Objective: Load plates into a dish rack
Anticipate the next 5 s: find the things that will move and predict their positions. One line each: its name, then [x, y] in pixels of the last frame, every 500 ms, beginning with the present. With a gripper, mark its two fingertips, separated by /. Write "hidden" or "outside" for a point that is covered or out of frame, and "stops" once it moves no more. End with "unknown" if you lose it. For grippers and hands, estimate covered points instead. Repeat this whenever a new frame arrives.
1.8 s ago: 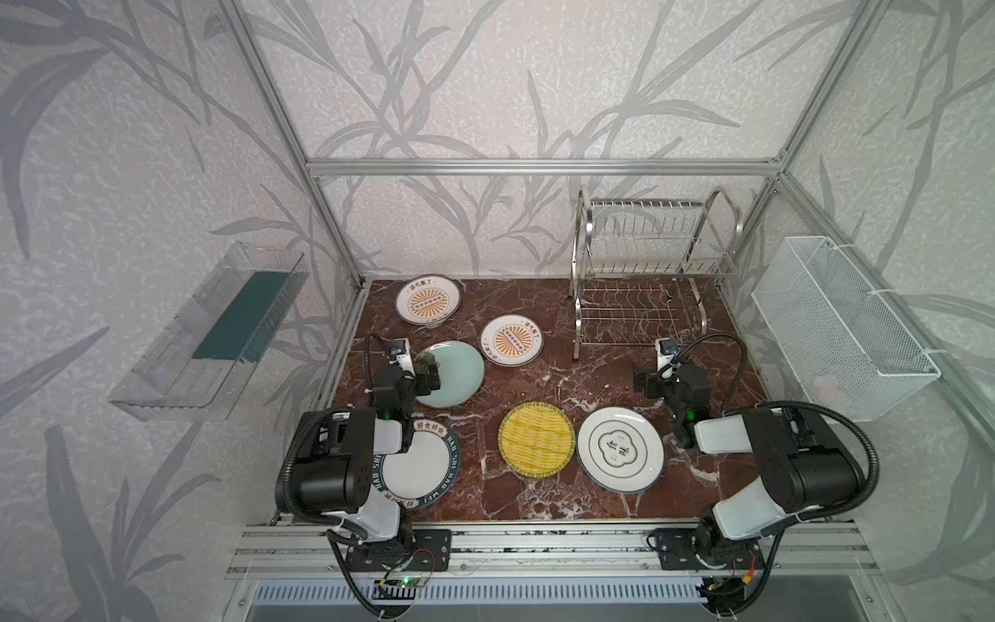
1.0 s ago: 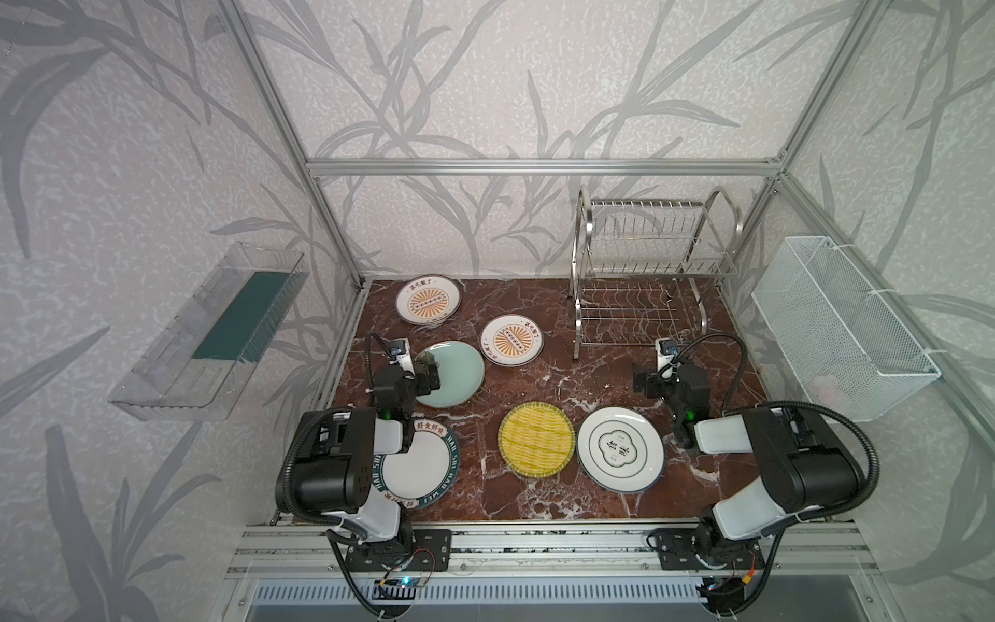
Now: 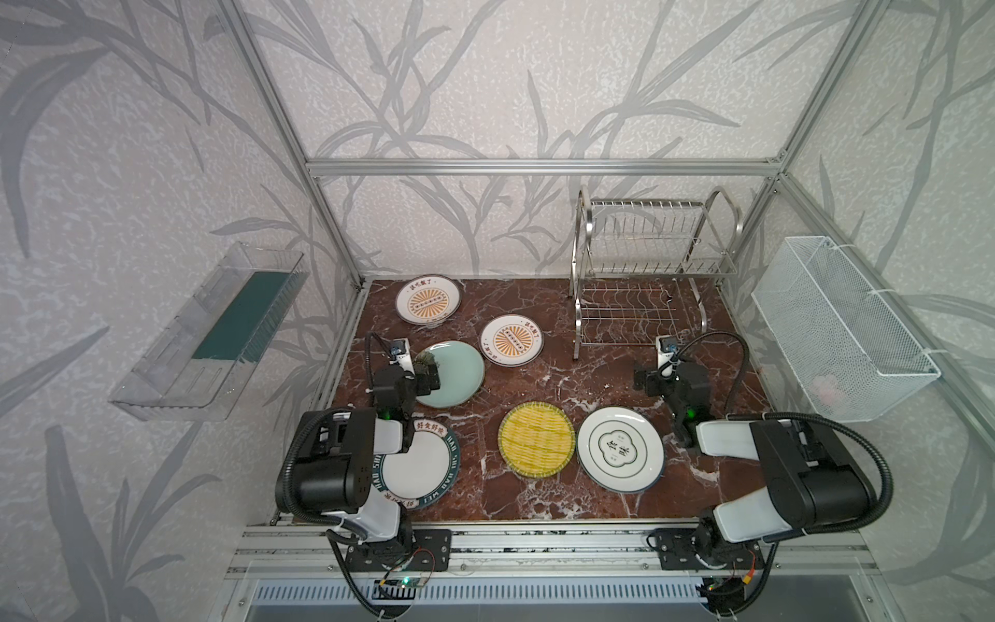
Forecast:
yellow woven plate: [536, 439] [536, 439] [536, 439] [536, 439] [536, 439] [536, 439] [539, 439] [546, 437] [540, 426] [521, 407] [522, 389]
robot's left gripper: [396, 362]/[432, 359] [381, 337]/[418, 329] [421, 337]/[452, 328] [441, 392]/[470, 380] [469, 428]/[495, 418] [492, 442]/[507, 436] [499, 446]/[509, 442] [519, 434]/[519, 434] [507, 425]/[507, 425] [492, 401]/[492, 401] [493, 385]/[493, 385]
robot's right gripper: [634, 361]/[673, 355] [639, 337]/[673, 334] [622, 363]/[650, 361] [584, 396]/[608, 391] [566, 403]/[588, 397] [563, 398]/[585, 392] [562, 398]/[584, 391] [562, 398]/[585, 391] [564, 399]/[587, 392] [569, 393]/[592, 391] [564, 391]/[584, 395]

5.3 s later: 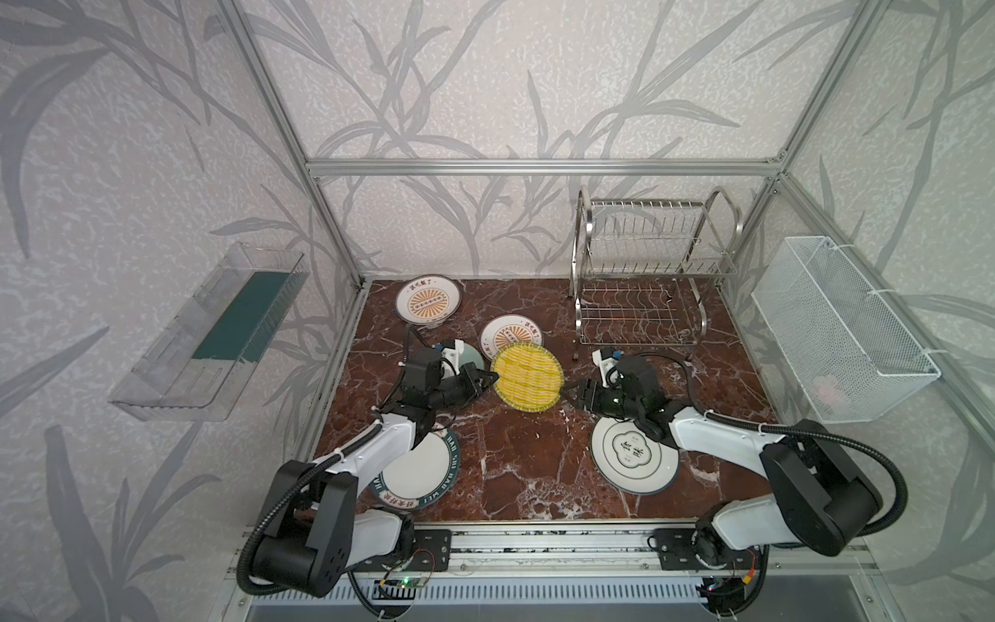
yellow woven plate: [527, 378] [534, 373] [539, 370] [544, 370] [543, 369] [542, 370] [541, 371] [539, 367] stops
robot's left gripper: [497, 376]/[497, 376] [501, 372]/[501, 372] [506, 372]/[506, 372] [512, 373]/[512, 373] stops
robot's right gripper: [561, 391]/[578, 397] [557, 381]/[567, 387] [556, 374]/[562, 379] [556, 372]/[558, 374] [556, 370]/[557, 372] [553, 372]/[554, 374] [551, 371]/[553, 374] [555, 373]/[559, 379] [553, 365]/[555, 369] stops

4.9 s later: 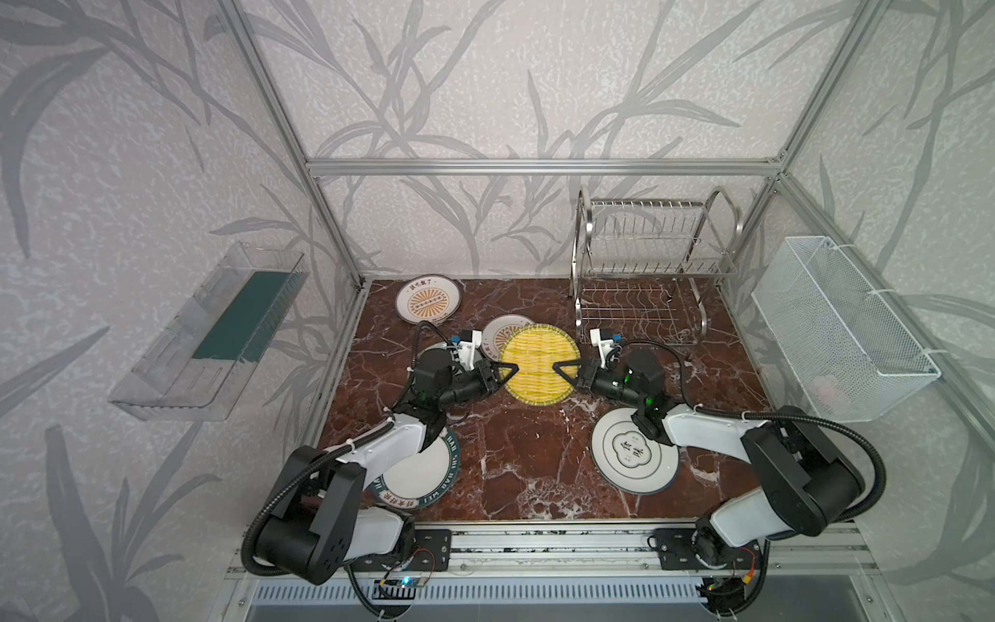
yellow woven plate: [541, 365] [562, 351] [582, 337] [609, 315] [660, 263] [711, 211] [714, 218] [711, 207] [703, 211] [703, 224] [708, 225]
robot's left gripper: [516, 369]/[517, 368] [507, 375]/[516, 369] [487, 368]/[500, 365] [464, 370]/[480, 367] [460, 371]/[474, 369] [453, 370]/[469, 367] [450, 345]/[467, 345] [450, 355]/[467, 355] [446, 362]/[463, 362] stops
robot's right gripper: [554, 366]/[555, 367] [558, 368]/[560, 369] [576, 367]/[578, 367] [623, 319]/[624, 319] [682, 263]/[684, 263] [723, 216]/[728, 216] [727, 218]/[732, 218] [724, 207]/[729, 206] [716, 210]/[721, 210] [716, 223]/[721, 222] [708, 224]/[728, 222]

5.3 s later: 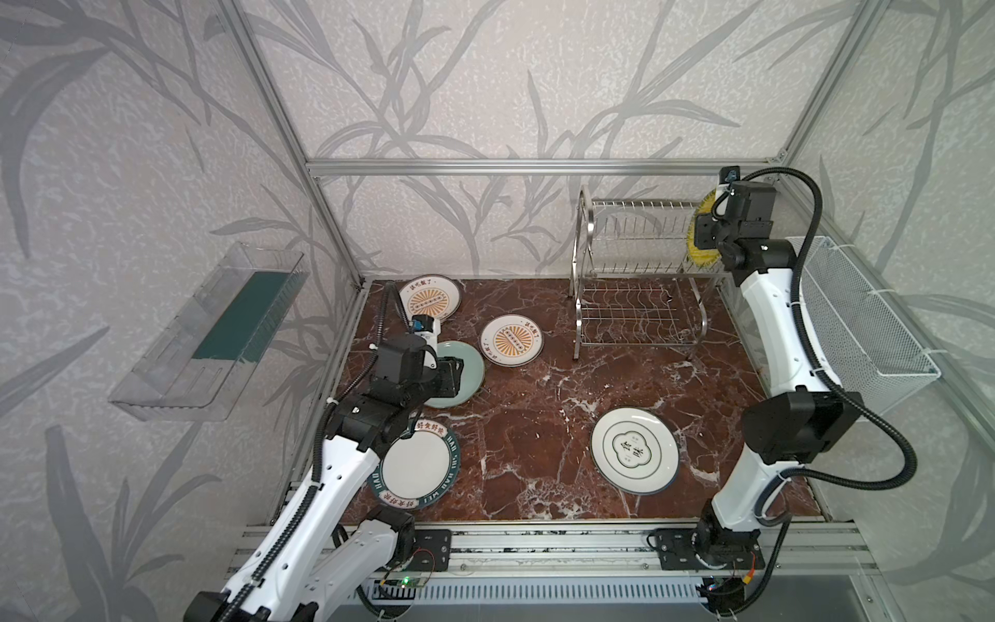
robot's left gripper: [445, 363]/[462, 363] [446, 363]/[464, 362] [450, 360]/[468, 359] [461, 362]/[478, 361] [472, 383]/[488, 381] [524, 410]/[539, 410] [569, 432]/[582, 432] [590, 436]/[600, 436] stops
robot's right gripper: [703, 221]/[736, 218] [714, 185]/[772, 180] [692, 227]/[743, 223] [643, 295]/[687, 288] [606, 361]/[641, 354] [604, 382]/[635, 381] [618, 377]/[647, 382] stops

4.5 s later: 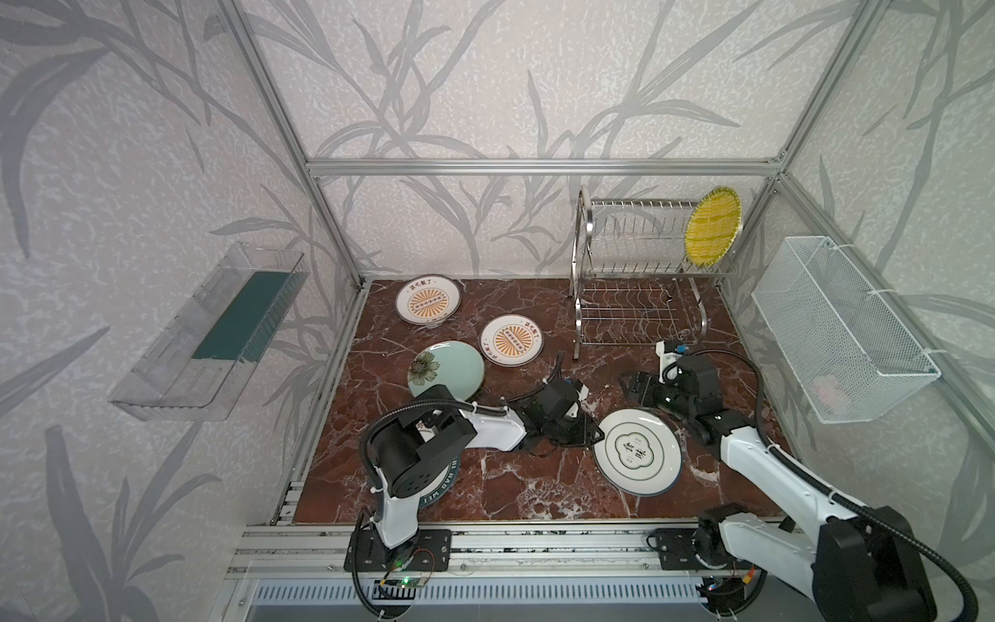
white plate with black characters: [637, 453] [637, 453] [639, 453] [639, 453] [633, 453] [599, 428] [554, 416] [537, 411] stops
robot's left gripper: [594, 438]/[604, 438] [596, 441]/[602, 441] [597, 441]/[600, 441] [598, 440]/[599, 440] [592, 437]/[592, 437] [559, 419]/[559, 419] [513, 413]/[513, 413] [498, 412]/[498, 412] [492, 418]/[498, 415] [483, 421]/[497, 415] [480, 415]/[494, 411]
robot's right gripper: [619, 376]/[646, 382] [619, 376]/[647, 382] [623, 375]/[651, 381] [624, 375]/[652, 381] [625, 375]/[652, 381] [625, 375]/[652, 381] [623, 376]/[651, 383] [606, 383]/[630, 389] [578, 396]/[602, 400] [566, 402]/[587, 407] [559, 402]/[573, 407]

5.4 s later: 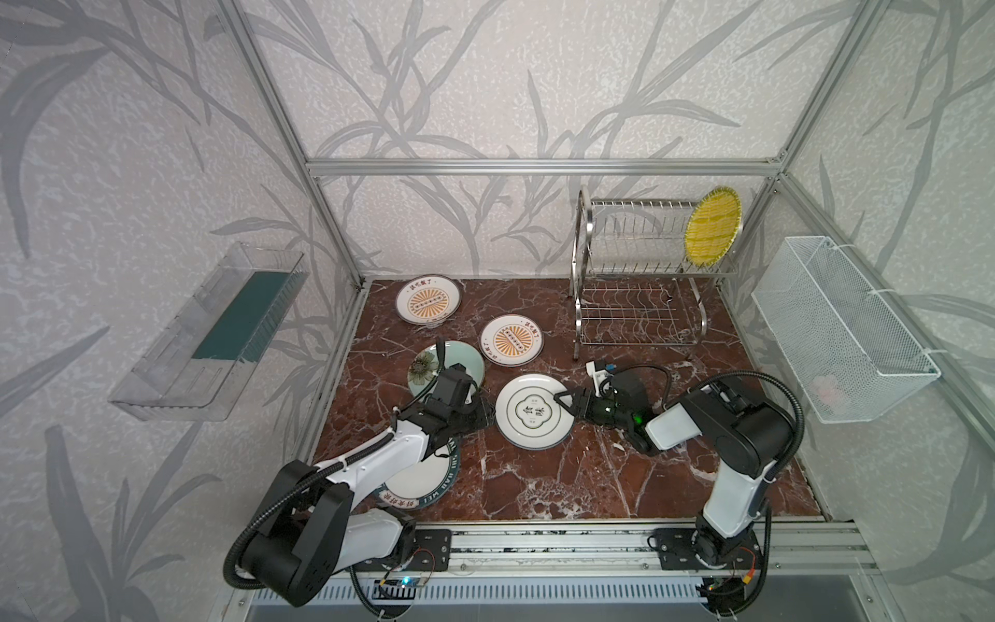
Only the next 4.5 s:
white plate with black characters: [535, 412] [534, 413] [535, 413] [544, 407] [564, 369] [599, 300] [628, 230] [672, 185] [686, 193] [687, 205]
robot's left gripper: [480, 414]/[493, 410] [480, 414]/[493, 410] [477, 413]/[491, 410] [476, 398]/[491, 396] [475, 353]/[490, 353] [474, 344]/[489, 346] [471, 354]/[485, 357] stops
robot's right gripper: [554, 399]/[565, 404] [558, 404]/[564, 407] [563, 407]/[565, 408] [573, 399]/[575, 400] [596, 357]/[598, 357] [637, 290]/[640, 289] [668, 221]/[671, 222] [709, 178]/[713, 178] [720, 181]/[724, 181] [717, 202]/[721, 202]

